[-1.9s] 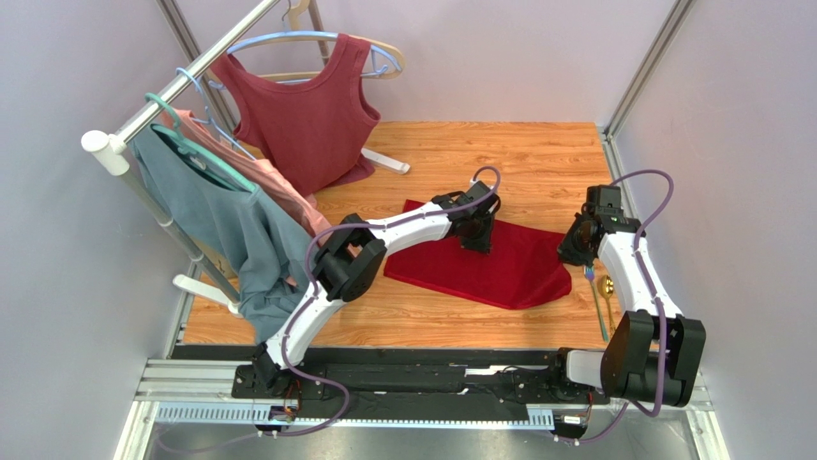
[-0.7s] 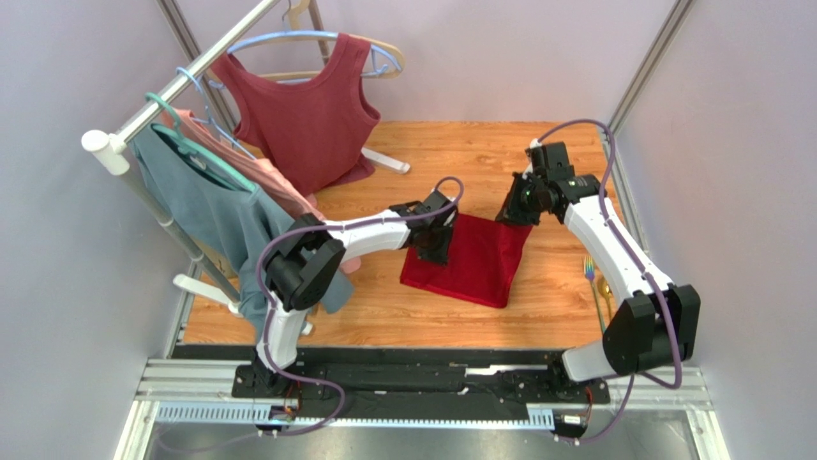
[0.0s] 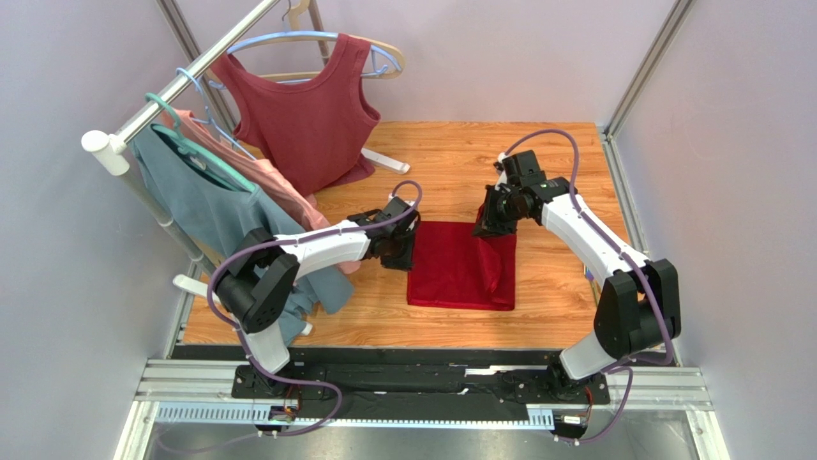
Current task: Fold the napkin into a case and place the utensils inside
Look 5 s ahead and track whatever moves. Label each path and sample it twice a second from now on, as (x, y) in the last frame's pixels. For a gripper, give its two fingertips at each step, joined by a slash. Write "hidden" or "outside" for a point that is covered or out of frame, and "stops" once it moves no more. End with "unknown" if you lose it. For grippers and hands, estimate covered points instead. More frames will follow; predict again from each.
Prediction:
red cloth napkin: (463, 263) (460, 261) (457, 262) (460, 264) (466, 268) (466, 270) (466, 270) (460, 272) (456, 288) stops
robot's left gripper: (411, 270)/(411, 270) (414, 274)/(414, 274) (414, 274)/(414, 274) (413, 275)/(413, 275) (411, 277)/(411, 277) (406, 274)/(406, 274) (447, 266)/(447, 266) (455, 282)/(455, 282) (444, 281)/(453, 283) (428, 297)/(428, 297) (425, 307)/(425, 307)
robot's right gripper: (475, 234)/(475, 234) (436, 248)/(436, 248) (429, 245)/(429, 245) (440, 254)/(440, 254) (451, 257)/(451, 257) (438, 250)/(457, 257) (483, 287)/(488, 289) (490, 257)/(493, 258) (486, 239)/(503, 244) (460, 273)/(466, 274) (459, 284)/(466, 285)

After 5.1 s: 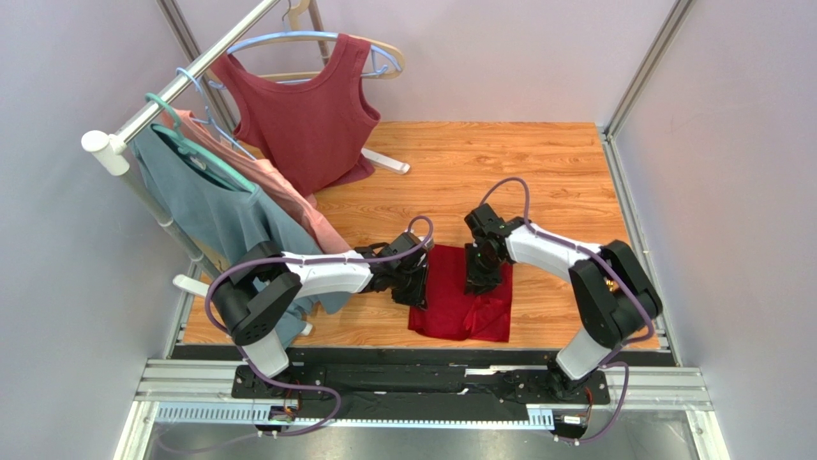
red cloth napkin: (461, 294) (460, 295) (460, 292) (457, 273) stops
robot's left gripper: (426, 307)/(426, 307) (427, 302)/(427, 302) (439, 284)/(439, 284) (437, 271)/(437, 271) (439, 273)/(439, 273) (439, 272)/(439, 272) (411, 283)/(424, 284) (400, 312)/(411, 312) (401, 314)/(418, 312) (409, 313)/(420, 312) (410, 312)/(420, 311)
robot's right gripper: (467, 293)/(474, 293) (490, 301)/(498, 303) (483, 267)/(489, 268) (467, 237)/(474, 238) (470, 260)/(476, 260) (486, 293)/(493, 294) (496, 303)/(510, 309) (496, 310)/(508, 316) (499, 311)/(506, 315) stops

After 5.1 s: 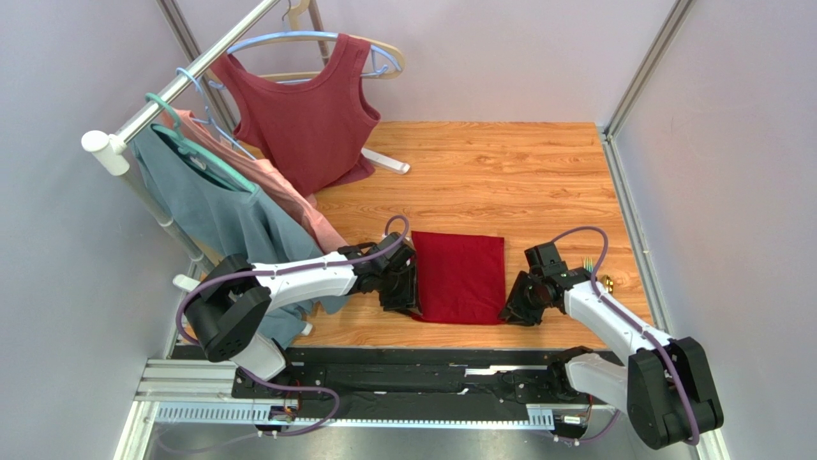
robot's left gripper: (410, 313)/(421, 312) (416, 314)/(418, 313) (417, 312)/(417, 312) (416, 312)/(416, 312) (416, 309)/(416, 309) (416, 308)/(416, 308) (417, 308)/(417, 308) (417, 308)/(417, 308) (412, 302)/(412, 302) (406, 305)/(406, 305) (409, 289)/(409, 289)

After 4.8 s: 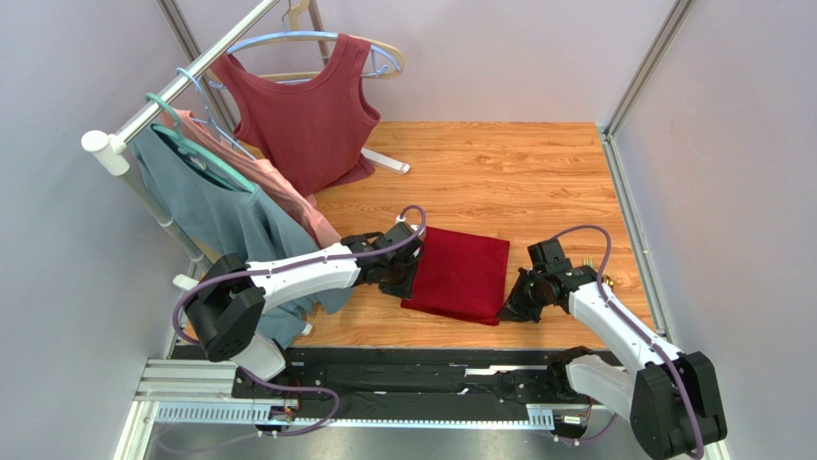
red cloth napkin: (458, 276) (456, 271) (459, 252) (454, 253) (451, 264) (451, 272) (452, 277) (456, 283) (453, 278) (457, 241) (456, 243)
robot's left gripper: (409, 296)/(409, 296) (411, 264)/(411, 264) (430, 183)/(430, 183) (420, 184)/(420, 184) (404, 251)/(404, 251) (405, 292)/(405, 292) (410, 299)/(410, 299) (408, 301)/(408, 301) (410, 300)/(410, 300) (426, 223)/(426, 223) (415, 230)/(415, 230)
robot's right gripper: (498, 317)/(498, 317) (503, 280)/(503, 280) (517, 196)/(517, 196) (504, 204)/(504, 204) (495, 264)/(495, 264) (496, 297)/(496, 297) (497, 307)/(497, 307) (496, 319)/(496, 319) (490, 320)/(490, 320) (497, 245)/(497, 245) (502, 237)/(502, 237)

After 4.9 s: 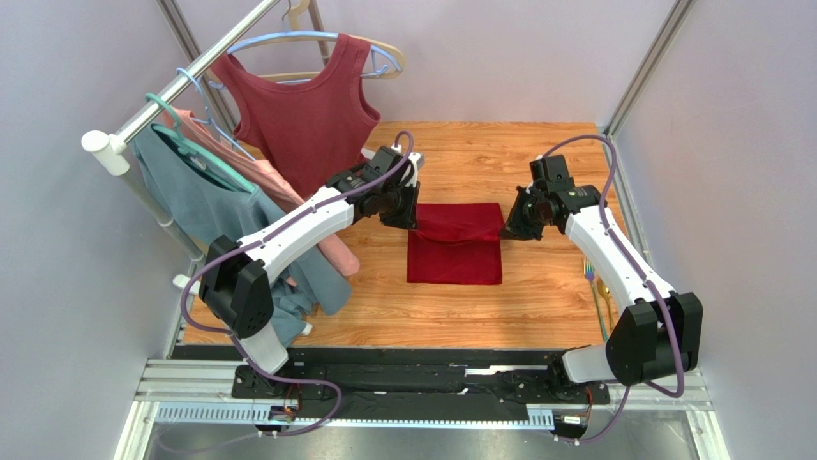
robot's left gripper: (416, 227)/(416, 227) (408, 256)/(408, 256) (409, 266)/(409, 266) (395, 270)/(412, 273) (416, 268)/(416, 268) (408, 273)/(411, 274) (407, 266)/(407, 266) (417, 264)/(438, 275) (483, 270)/(498, 281) (486, 275)/(504, 287) (489, 278)/(502, 288)
robot's right gripper: (502, 236)/(502, 236) (498, 269)/(498, 269) (496, 278)/(496, 278) (498, 275)/(511, 279) (486, 264)/(491, 266) (483, 247)/(496, 252) (480, 215)/(486, 219) (490, 210)/(507, 220) (510, 288)/(511, 288) (506, 275)/(506, 275) (500, 274)/(500, 274)

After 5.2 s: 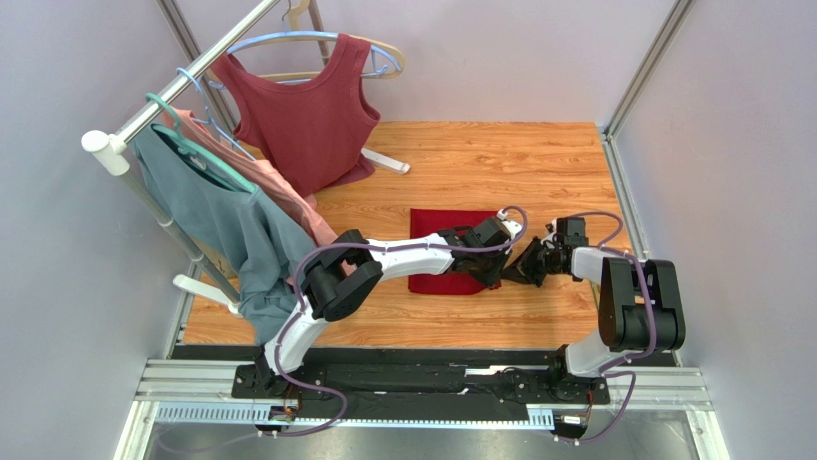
robot's left gripper: (494, 281)/(497, 283) (490, 283)/(498, 288) (492, 288)/(499, 294) (497, 287)/(506, 293) (497, 290)/(501, 293) (497, 287)/(497, 287) (485, 274)/(485, 274) (429, 221)/(429, 221) (429, 217)/(429, 217) (427, 210)/(427, 210) (422, 212)/(422, 212)
robot's right gripper: (500, 275)/(500, 275) (502, 282)/(502, 282) (507, 287)/(507, 287) (507, 287)/(507, 287) (506, 287)/(506, 287) (505, 287)/(505, 287) (507, 287)/(507, 287) (473, 264)/(473, 264) (466, 255)/(466, 255) (468, 248)/(468, 248) (474, 231)/(474, 231)

